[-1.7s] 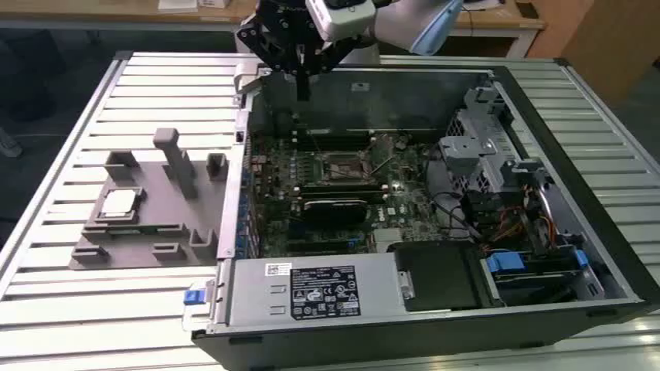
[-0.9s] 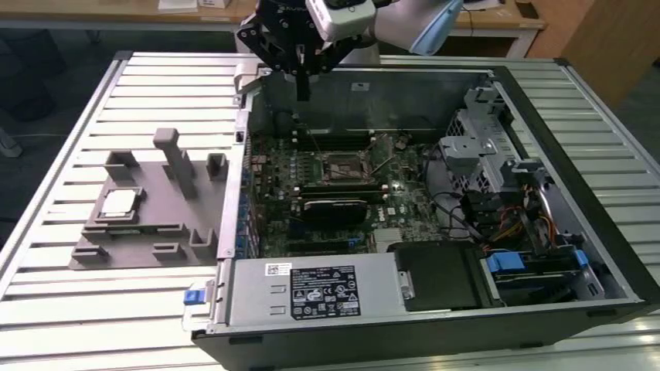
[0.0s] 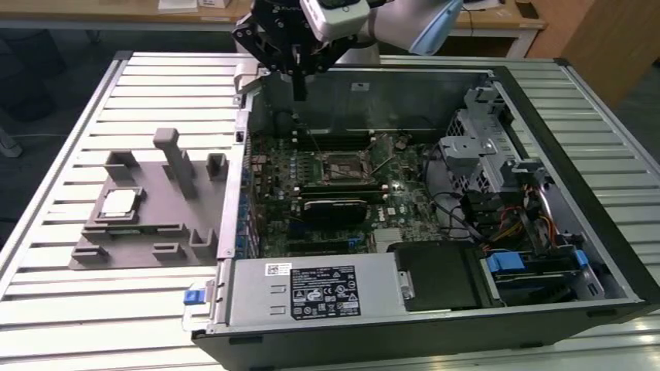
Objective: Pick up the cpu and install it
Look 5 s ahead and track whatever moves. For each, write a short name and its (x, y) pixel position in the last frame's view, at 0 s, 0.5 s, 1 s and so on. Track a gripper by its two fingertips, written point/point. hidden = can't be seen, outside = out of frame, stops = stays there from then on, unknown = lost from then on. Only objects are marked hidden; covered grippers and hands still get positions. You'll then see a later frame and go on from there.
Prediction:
gripper: (302, 107)/(301, 107) (297, 107)/(296, 107) (291, 107)/(291, 107) (286, 107)/(286, 107) (282, 107)/(282, 107) (278, 107)/(278, 107) (275, 107)/(274, 107) (271, 107)/(271, 107) (268, 107)/(267, 107) (264, 107)/(264, 107) (261, 107)/(261, 107)

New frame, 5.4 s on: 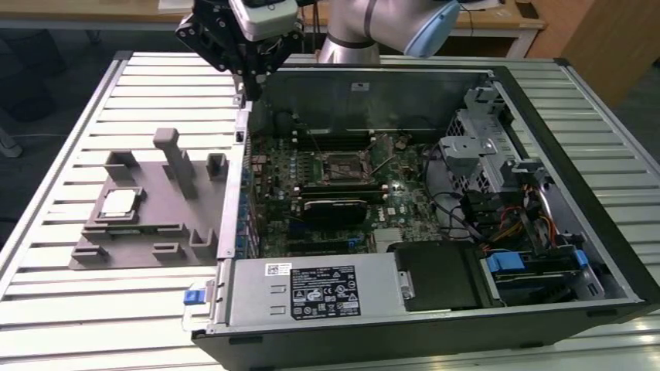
gripper: (258, 107)/(258, 107) (255, 107)/(254, 107) (252, 107)/(251, 107) (249, 107)/(248, 107) (246, 107)/(245, 107) (243, 107)/(242, 107) (239, 107)/(239, 107) (237, 107)/(236, 107) (234, 107)/(234, 107) (231, 108)/(230, 108) (225, 108)/(225, 108)

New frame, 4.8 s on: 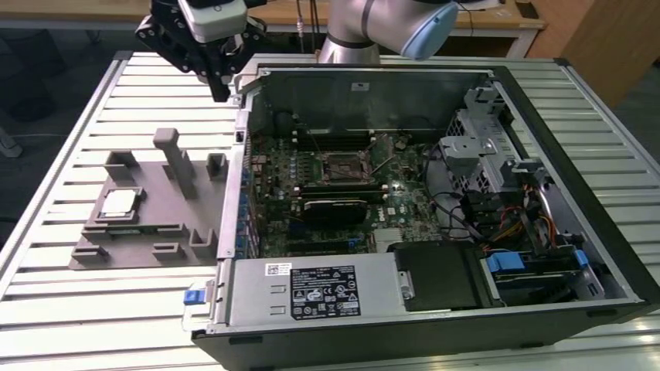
gripper: (228, 108)/(227, 108) (222, 109)/(222, 109) (217, 110)/(216, 110) (210, 110)/(210, 110) (204, 111)/(204, 111) (198, 112)/(197, 112) (191, 114)/(190, 114) (183, 116)/(183, 116) (176, 118)/(176, 118) (171, 122)/(170, 122) (165, 125)/(165, 125)

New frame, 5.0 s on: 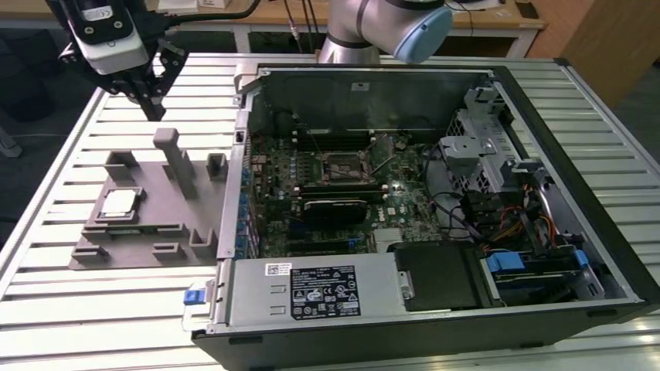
gripper: (165, 125)/(165, 125) (159, 128)/(158, 128) (153, 132)/(152, 132) (147, 136)/(147, 136) (141, 141)/(140, 141) (134, 146)/(134, 146) (128, 150)/(128, 150) stops

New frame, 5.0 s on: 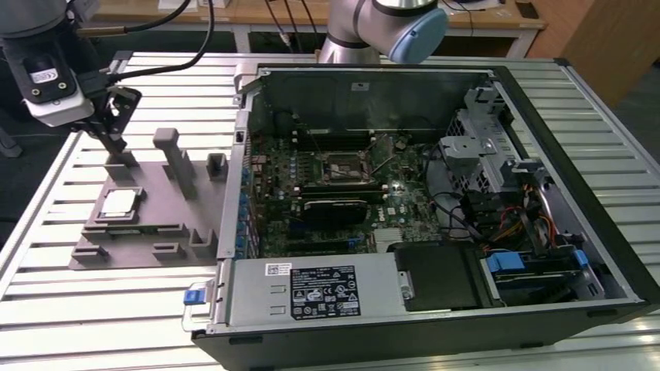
gripper: (127, 155)/(127, 155) (128, 156)/(127, 156) (128, 158)/(128, 158) (129, 161)/(129, 161) (129, 163)/(129, 163) (129, 166)/(129, 166) (129, 168)/(129, 168) (129, 170)/(129, 170) (129, 172)/(129, 172) stops

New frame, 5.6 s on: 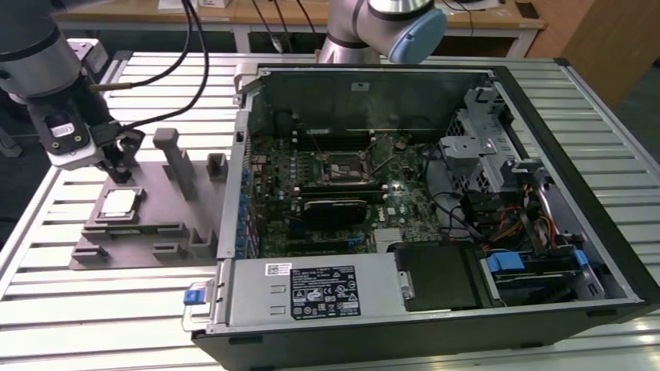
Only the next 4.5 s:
gripper: (131, 182)/(131, 182) (132, 185)/(132, 185) (133, 188)/(133, 188) (134, 191)/(134, 191) (133, 193)/(132, 193) (132, 195)/(131, 195) (130, 197)/(129, 197) stops

